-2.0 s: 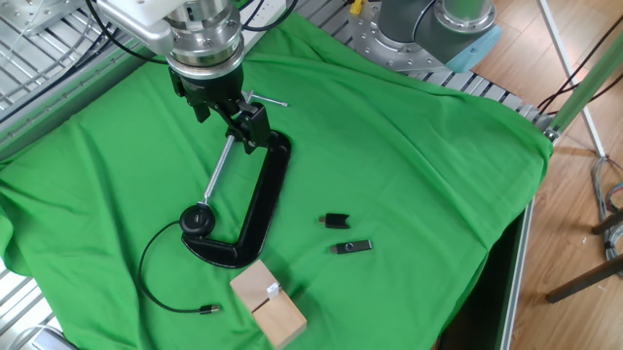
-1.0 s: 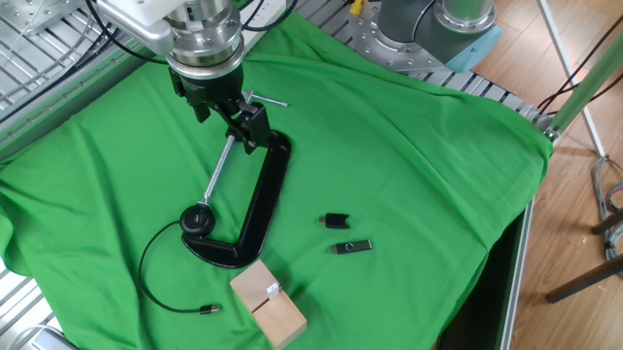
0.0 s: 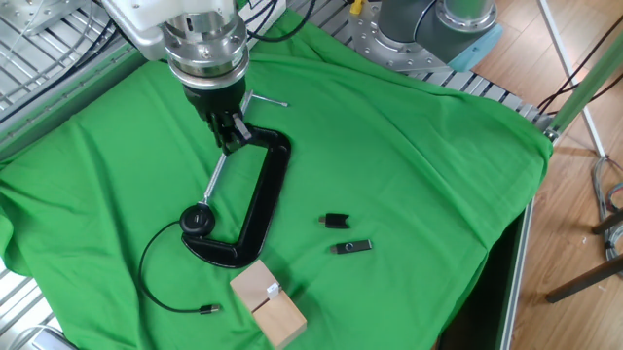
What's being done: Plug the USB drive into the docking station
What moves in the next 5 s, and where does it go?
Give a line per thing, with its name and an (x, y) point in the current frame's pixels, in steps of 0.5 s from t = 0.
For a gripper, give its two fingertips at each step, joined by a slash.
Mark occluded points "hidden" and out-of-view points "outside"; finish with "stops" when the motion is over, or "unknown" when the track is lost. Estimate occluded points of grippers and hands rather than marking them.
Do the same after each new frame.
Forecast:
gripper: (229, 145)/(228, 144) (238, 154)/(238, 154) (249, 152)/(249, 152) (246, 157)/(246, 156) (246, 159)/(246, 158) (252, 157)/(252, 156) (259, 184)/(258, 183) (263, 205)/(262, 204) (271, 211)/(267, 208) (284, 259)/(268, 241) (297, 287)/(270, 257)

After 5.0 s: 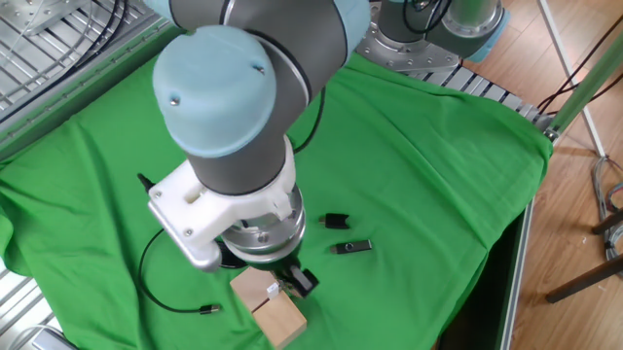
gripper: (298, 287)/(270, 257) (298, 286)/(276, 262) (276, 284)/(257, 260) (273, 289)/(256, 267) (281, 288)/(264, 266) (283, 288)/(266, 266) (282, 292)/(266, 271) (280, 295)/(266, 276) (280, 296)/(267, 278) stops

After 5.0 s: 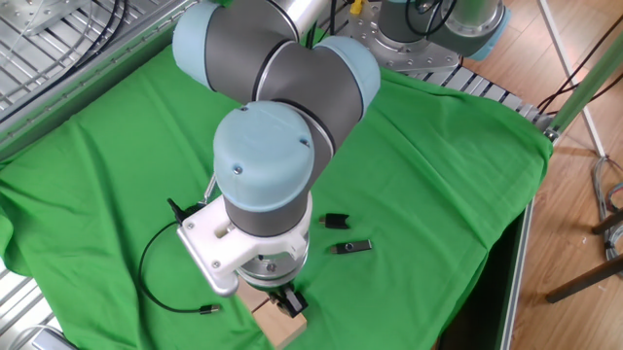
silver USB drive: hidden hidden hidden hidden hidden (277, 295) (272, 286) (266, 274) (256, 254) (238, 239) (207, 219)
gripper: (280, 297)/(268, 281) (279, 296)/(269, 283) (278, 295)/(270, 283) (278, 295)/(271, 285) (276, 292)/(275, 290) (279, 292)/(278, 291) (275, 284)/(274, 283) (263, 268)/(262, 267) (252, 253)/(251, 253) (250, 238)/(249, 238) (204, 218)/(203, 218)

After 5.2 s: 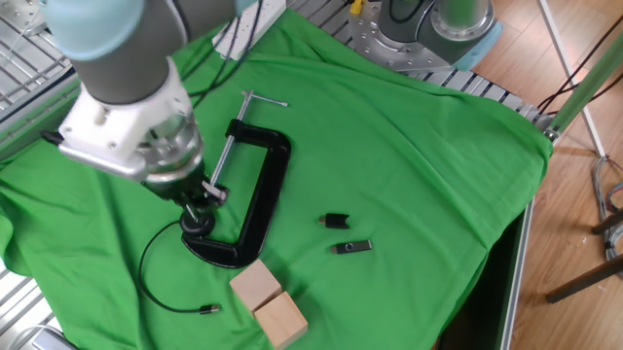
silver USB drive: (194, 211) (186, 201) (179, 202) (182, 206) (185, 210) (186, 209) (188, 207) (187, 204) (185, 209) stops
gripper: (198, 211)/(197, 211) (190, 201)/(189, 201) (183, 203)/(182, 203) (186, 208)/(185, 208) (190, 212)/(189, 212) (191, 213)/(190, 213) (193, 208)/(192, 207) (192, 203)/(191, 203) (190, 210)/(189, 210) stops

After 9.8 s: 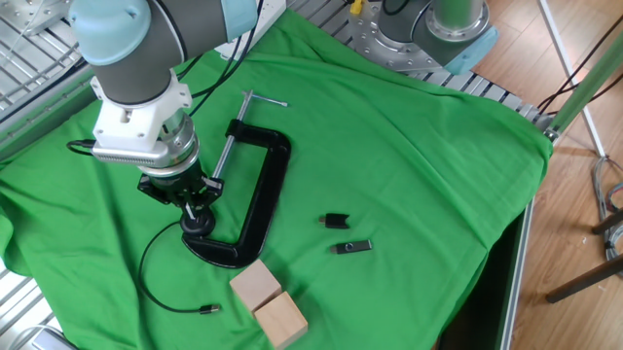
silver USB drive: (190, 211) (191, 208) (191, 209) (191, 212) (191, 212) (191, 212) (191, 212) (190, 211) (189, 210) (182, 209) (169, 210)
gripper: (196, 213)/(196, 213) (197, 210)/(196, 210) (197, 212)/(196, 212) (196, 214)/(195, 214) (196, 215)/(195, 215) (197, 214)/(196, 214) (196, 215)/(195, 215) (195, 214)/(194, 214) (195, 212)/(194, 212) (192, 207)/(191, 207) (176, 209)/(175, 209)

